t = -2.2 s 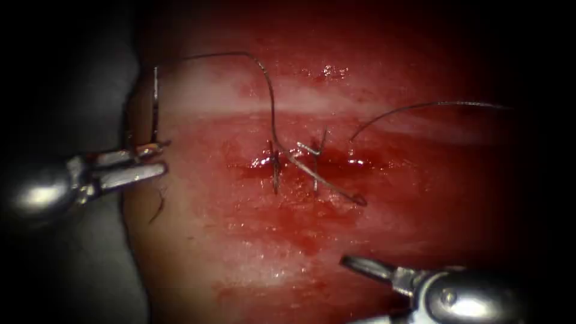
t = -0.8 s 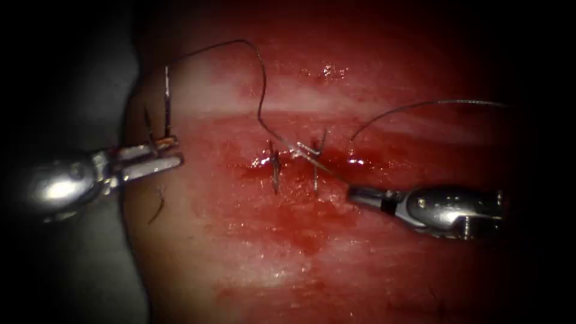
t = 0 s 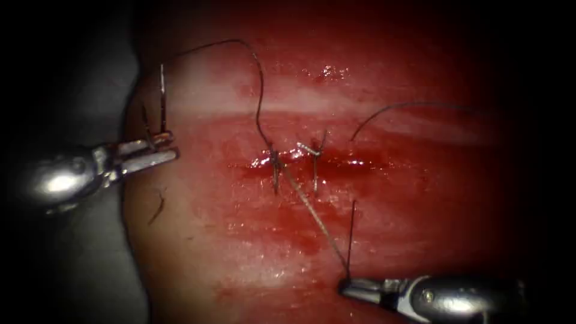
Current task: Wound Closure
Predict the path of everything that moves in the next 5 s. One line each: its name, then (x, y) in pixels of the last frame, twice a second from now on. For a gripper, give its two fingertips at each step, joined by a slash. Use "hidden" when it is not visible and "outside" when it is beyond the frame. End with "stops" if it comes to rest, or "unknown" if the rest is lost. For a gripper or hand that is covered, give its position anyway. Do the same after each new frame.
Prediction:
long suture thread: (308, 165) (295, 193) (258, 189) (233, 182) (230, 176) (228, 170) (221, 177) stops
left gripper: (172, 136)/(177, 155) (171, 136)/(176, 154) (168, 134)/(173, 151) (163, 130)/(169, 147) (163, 130)/(169, 146) (166, 131)/(171, 148) stops
right gripper: (342, 283)/(340, 290) outside outside (378, 210)/(364, 263) (368, 203)/(358, 238) (350, 191)/(348, 196) (349, 229)/(347, 235) (355, 189)/(350, 204) (362, 150)/(353, 172) (368, 111)/(356, 141) (358, 106)/(355, 113)

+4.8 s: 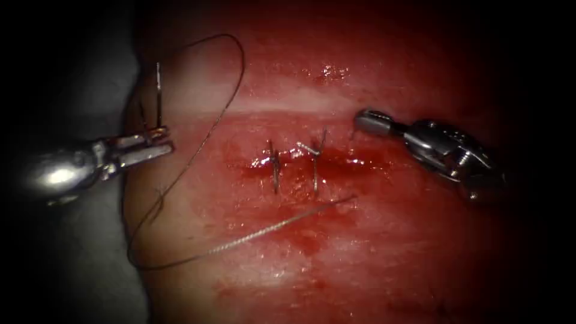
curved suture needle: (156, 106) (158, 107) (158, 107) (152, 97) (146, 95) (128, 103) (120, 109) (117, 112) (117, 112) (116, 122) (112, 156)
long suture thread: (220, 178) (224, 171) (225, 171) (223, 161) (219, 150) (209, 148) (206, 148) (205, 146) (203, 145) (205, 147) (223, 165)
left gripper: (167, 131)/(173, 148) (170, 132)/(176, 149) (170, 132)/(176, 149) (164, 120)/(170, 136) (130, 88)/(153, 150) (102, 88)/(124, 136) (119, 109)/(125, 121) (151, 49)/(159, 103) (183, 74)/(163, 113) (197, 92)/(174, 116) (196, 107)/(193, 111)
right gripper: (357, 116)/(355, 123) (359, 90)/(356, 96) (362, 85)/(359, 92) (374, 72)/(361, 98) (388, 76)/(375, 108) (392, 79)/(379, 111) (392, 79)/(379, 111) (390, 82)/(377, 116) (389, 85)/(375, 119) (386, 91)/(372, 126) (383, 99)/(371, 132)

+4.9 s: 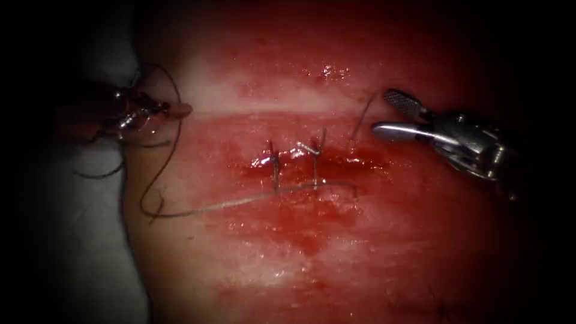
curved suture needle: (112, 158) (114, 147) (119, 133) (140, 108) (133, 140) (138, 138) (141, 138) (139, 140) (135, 135) (132, 137) (138, 138)
long suture thread: (215, 162) (255, 177) (291, 183) (317, 157) (296, 148) (287, 147) (295, 145) (306, 134) (314, 124) (324, 118) (330, 129)
left gripper: (192, 108)/(189, 112) (214, 102)/(211, 108) (247, 91)/(244, 98) (321, 59)/(320, 67) (333, 70)/(331, 76) (335, 47)/(334, 55) (331, 48)/(331, 56) (305, 70)/(305, 78) (293, 120)/(295, 126) (283, 151)/(285, 157) (300, 124)/(303, 131)
right gripper: (384, 94)/(372, 130) (375, 120)/(369, 141) (356, 148)/(355, 157) (298, 183)/(298, 191) (266, 206)/(266, 215) (226, 231)/(229, 251) (206, 215)/(221, 276) (229, 162)/(242, 237) (289, 81)/(286, 150) (347, 23)/(317, 73) (328, 78)/(308, 129)

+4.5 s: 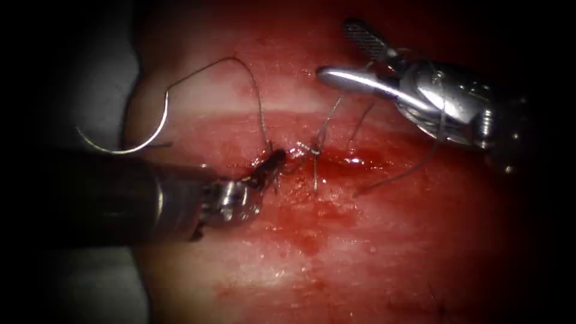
curved suture needle: (132, 137) (138, 138) (144, 139) (148, 140) (146, 145) (147, 145) (148, 140) (150, 140) (150, 147) (140, 148) (170, 145)
long suture thread: (324, 118) (330, 129) (336, 141) (337, 149) (323, 143) (327, 144) (333, 154) (339, 152) (337, 142) (320, 131) (320, 101)
short suture offcut: (148, 145) hidden hidden hidden hidden (168, 153) (168, 153) (168, 153) (168, 153) hidden (196, 141)
left gripper: (283, 151)/(285, 157) (300, 124)/(303, 131) (317, 97)/(320, 105) (327, 78)/(330, 86) (317, 102)/(319, 109) (319, 141)/(322, 147) (329, 183)/(333, 190) (338, 179)/(341, 185) (329, 167)/(333, 173) (295, 113)/(298, 121) outside
right gripper: (347, 23)/(317, 73) (328, 78)/(308, 129) (309, 133)/(299, 184) (295, 178)/(295, 232) (298, 173)/(303, 234) (330, 132)/(325, 189) (365, 116)/(348, 160) (377, 109)/(356, 139) (350, 105)/(344, 115) (356, 122)/(352, 128) (363, 141)/(358, 147)

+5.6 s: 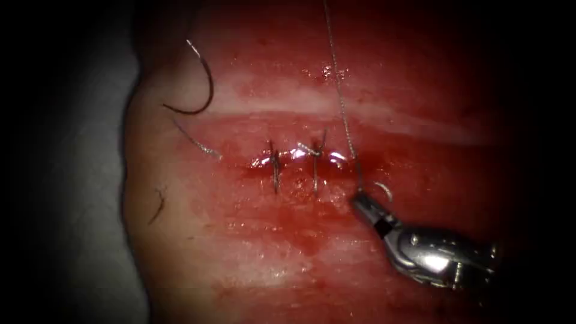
curved suture needle: (199, 86) (189, 44) (185, 28) (176, 24) (157, 28) (137, 48) (124, 80) (123, 83) (133, 87) (136, 90) (135, 92)
long suture thread: (337, 112) (345, 118) (347, 129) (347, 129) (347, 117) (320, 129) (312, 156) (313, 162) (318, 155) (321, 154) (324, 156)
left gripper: outside outside outside outside (257, 24)/(256, 31) (248, 103)/(247, 113) (286, 168)/(287, 176) (308, 171)/(309, 179) (316, 141)/(317, 149) (322, 124)/(323, 132) (327, 113)/(328, 122)
right gripper: (358, 193)/(353, 199) (358, 227)/(352, 233) (354, 263)/(348, 270) (360, 272)/(346, 287) (386, 258)/(357, 292) (382, 227)/(358, 267) (334, 154)/(333, 162) (322, 113)/(322, 121) (329, 121)/(331, 129) (336, 155)/(340, 163) (343, 203)/(350, 211)

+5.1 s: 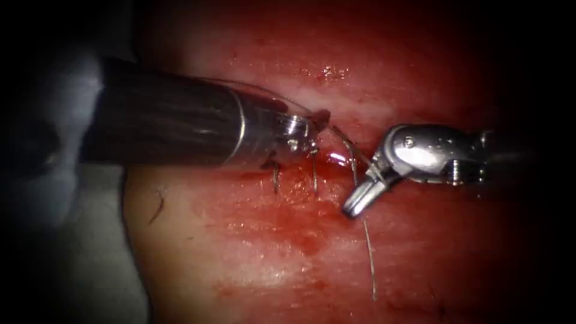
curved suture needle: (135, 92) (131, 89) (128, 87) (126, 91) (115, 100) (119, 97) (142, 107) (165, 124) (168, 144) (176, 161) (184, 175)
long suture thread: (324, 156) (322, 156) (320, 157) (317, 158) (312, 167) (294, 199) (282, 230) (285, 243) (295, 231) (300, 226) (302, 224)
left gripper: (328, 112)/(328, 121) (317, 117)/(317, 125) (306, 121)/(307, 130) (299, 128)/(300, 137) (291, 155)/(291, 164) (274, 238)/(276, 245) outside outside outside outside outside
right gripper: (344, 210)/(351, 217) (342, 221)/(369, 237) (341, 233)/(382, 255) (342, 242)/(375, 255) (357, 237)/(364, 240) (361, 225)/(368, 229) (361, 196)/(368, 200) (357, 159)/(363, 164) (353, 124)/(358, 130) (353, 117)/(356, 123) (353, 117)/(356, 123)

